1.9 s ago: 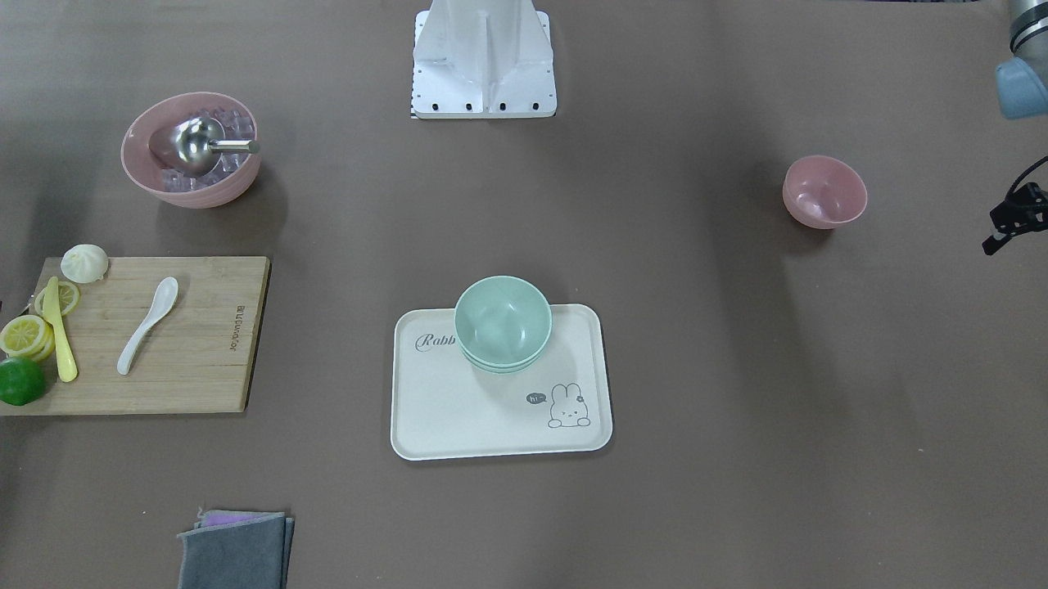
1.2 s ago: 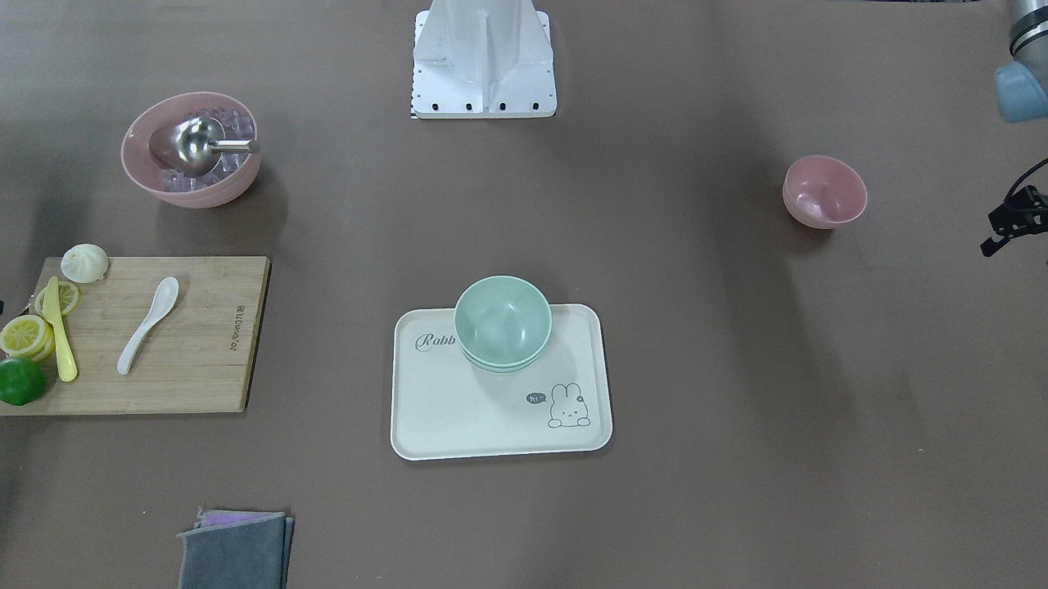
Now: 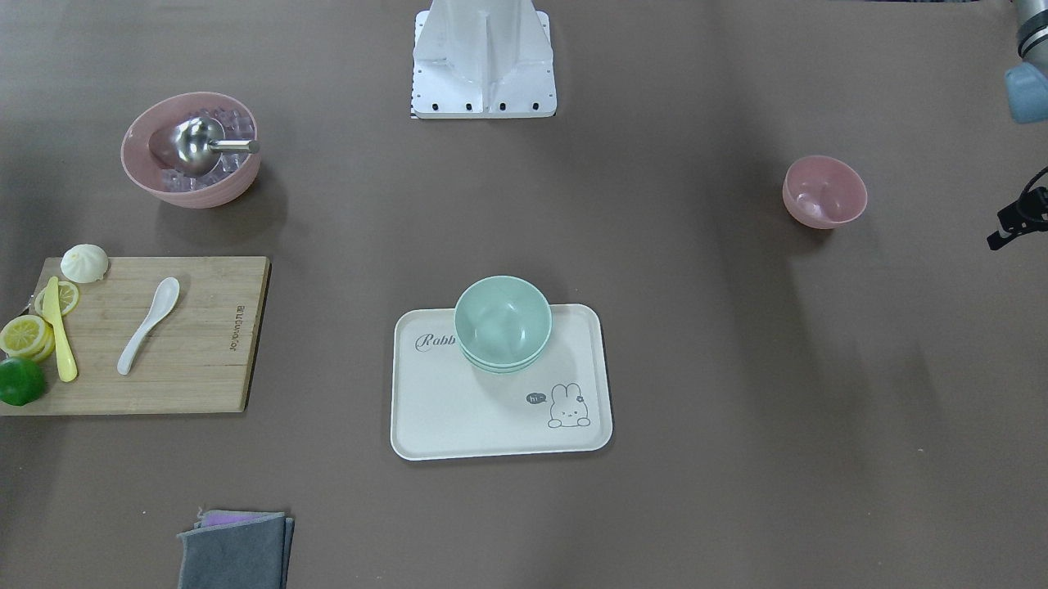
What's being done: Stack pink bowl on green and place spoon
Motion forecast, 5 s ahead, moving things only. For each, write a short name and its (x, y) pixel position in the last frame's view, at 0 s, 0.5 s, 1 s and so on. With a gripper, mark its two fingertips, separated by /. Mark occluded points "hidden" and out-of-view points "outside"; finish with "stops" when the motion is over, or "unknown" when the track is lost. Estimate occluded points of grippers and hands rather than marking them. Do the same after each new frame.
small pink bowl: (824, 191) (824, 191) (824, 191) (824, 191) (824, 191) (824, 191) (795, 204) (761, 220) (719, 236) (625, 257) (531, 277)
robot's left gripper: outside/(992, 246) outside/(1005, 242) outside/(1004, 241) (1040, 250)/(983, 241) (985, 242)/(932, 234) (919, 229)/(871, 217) (881, 218)/(844, 207) (849, 211)/(847, 211) (756, 245)/(754, 245) (617, 272)/(614, 272) (566, 283)/(563, 283)
robot's right gripper: outside outside outside outside (18, 299)/outside (80, 292)/(9, 311) (116, 294)/(47, 313) (122, 296)/(52, 315) (146, 309)/(76, 321) (146, 317)/(86, 318) (145, 320)/(93, 318)

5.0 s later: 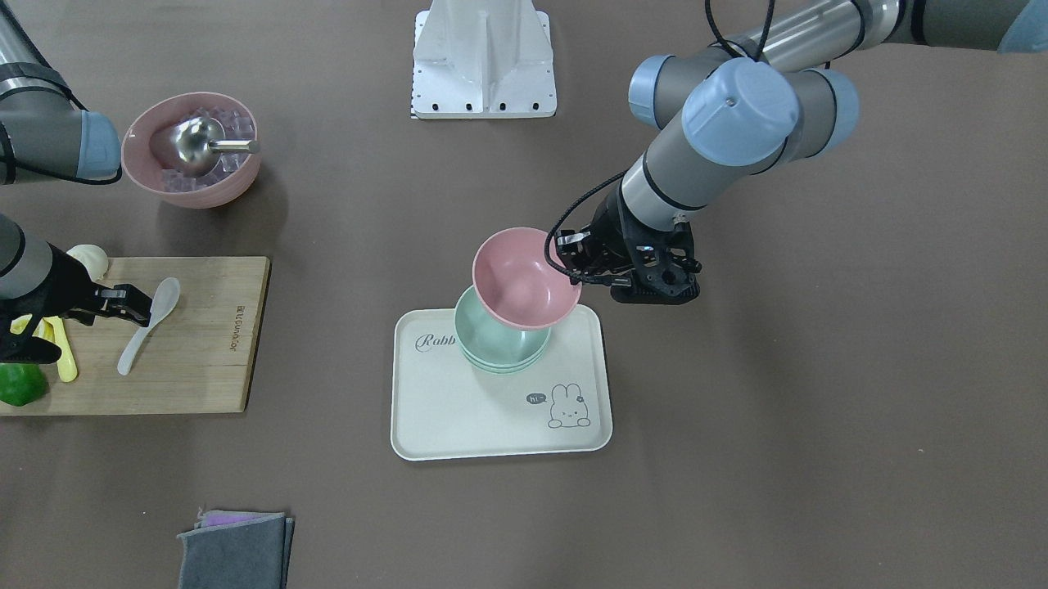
small pink bowl: (526, 278) (516, 295) (506, 313) stops
white spoon: (151, 321) (151, 321) (151, 321) (209, 318) (281, 316) (352, 313) (402, 321) (447, 331) (488, 340) stops
robot's left gripper: (564, 284)/(561, 284) (549, 294)/(543, 294) (567, 303)/(522, 300) (579, 304)/(518, 300) (604, 295)/(543, 289) (726, 282)/(666, 270) (795, 275)/(737, 260) (789, 278)/(730, 264) (797, 284)/(739, 272) (885, 273)/(826, 259) (998, 261)/(940, 248)
robot's right gripper: (146, 320)/(93, 318) (155, 318)/(103, 315) (160, 326)/(113, 323) (162, 330)/(146, 328) (185, 331)/(173, 329) (341, 331)/(328, 328) (490, 327)/(477, 325) (514, 332)/(493, 327) (402, 345)/(343, 339) (150, 366)/(82, 368) outside

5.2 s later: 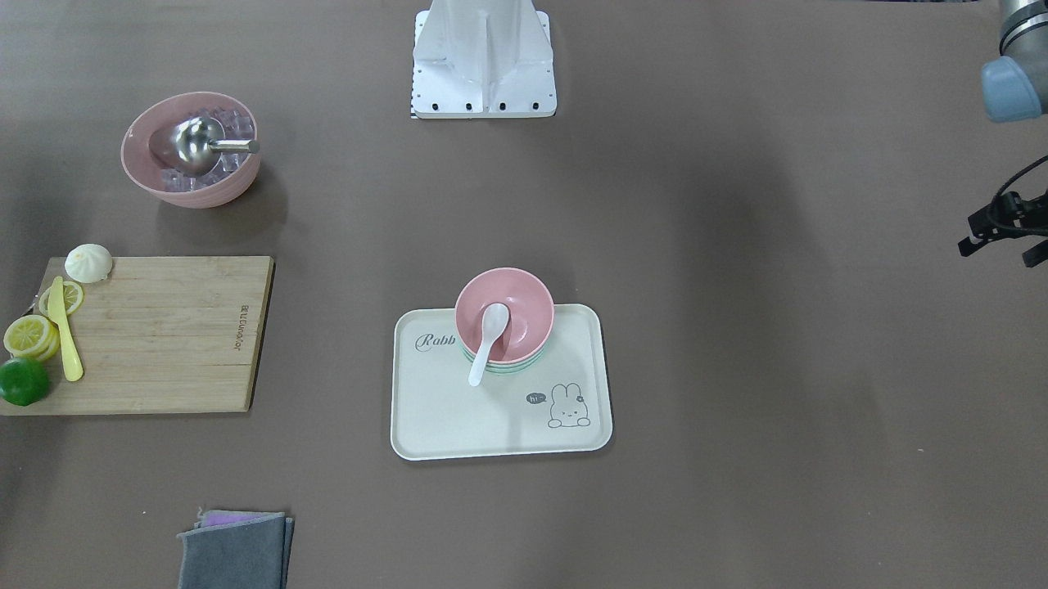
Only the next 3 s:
robot's left gripper: (1023, 262)/(963, 251) outside/(1013, 239) outside/(1016, 223) stops

